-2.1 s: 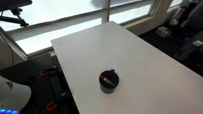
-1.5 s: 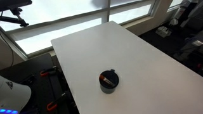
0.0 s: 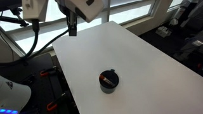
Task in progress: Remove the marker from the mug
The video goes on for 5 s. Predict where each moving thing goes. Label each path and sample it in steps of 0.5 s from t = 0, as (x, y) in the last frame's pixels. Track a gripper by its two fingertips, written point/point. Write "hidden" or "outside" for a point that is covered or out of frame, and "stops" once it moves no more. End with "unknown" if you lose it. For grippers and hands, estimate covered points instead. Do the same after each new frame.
dark blue mug: (109, 81) (109, 81) (109, 81) (109, 81) (109, 81) (109, 81) (109, 82) (109, 82) (107, 84) stops
gripper: (73, 33)/(71, 14) (85, 36)/(87, 19) (101, 51)/(106, 34) (104, 69)/(110, 56) (105, 73)/(110, 60) (104, 75)/(108, 63) (102, 80)/(108, 67) (101, 82)/(106, 71) (103, 81)/(105, 75) (103, 82)/(104, 76) (103, 85)/(106, 72)

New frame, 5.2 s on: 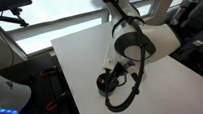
gripper: (105, 84)/(107, 71) (108, 80)/(110, 67) (106, 81)/(107, 68) (104, 84)/(106, 72) (102, 86)/(105, 75) (101, 86)/(104, 75) (101, 88)/(104, 75) (97, 88)/(102, 73) (95, 89)/(101, 73) (100, 93)/(105, 76) (102, 93)/(107, 76)

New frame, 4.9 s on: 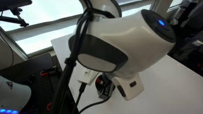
marker with orange cap: (104, 85) (104, 85) (104, 85) (104, 83) (104, 82) stops
dark blue mug: (105, 86) (105, 86) (105, 86) (106, 84) (106, 83) stops
gripper: (102, 93)/(107, 76) (102, 94)/(106, 77) (101, 94)/(106, 77) (101, 92)/(105, 76) (101, 89)/(104, 77) (101, 90)/(105, 74) (102, 88)/(106, 72) (103, 84)/(106, 71) (104, 83)/(107, 71) stops

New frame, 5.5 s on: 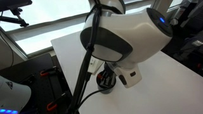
marker with orange cap: (105, 80) (105, 80) (105, 80) (104, 80) (104, 79) (106, 77) (108, 66) (110, 52) (107, 42) (104, 47) (101, 53)
dark blue mug: (106, 82) (106, 82) (106, 82) (106, 81) (105, 81) (107, 81) (109, 80) stops
gripper: (102, 82)/(105, 72) (101, 81)/(104, 73) (101, 82)/(104, 74) (100, 80)/(101, 76) (100, 79)/(101, 76) (101, 78)/(102, 75) (104, 70)/(105, 67) (106, 52)/(106, 49) (105, 44)/(104, 42) (99, 51)/(98, 49) (99, 56)/(99, 54)

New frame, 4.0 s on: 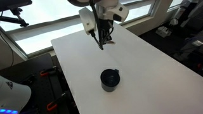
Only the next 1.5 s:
marker with orange cap: (107, 42) (104, 47) (101, 53) (98, 57)
gripper: (105, 44)/(104, 42) (99, 51)/(98, 49) (99, 56)/(99, 54) (96, 60)/(94, 54)

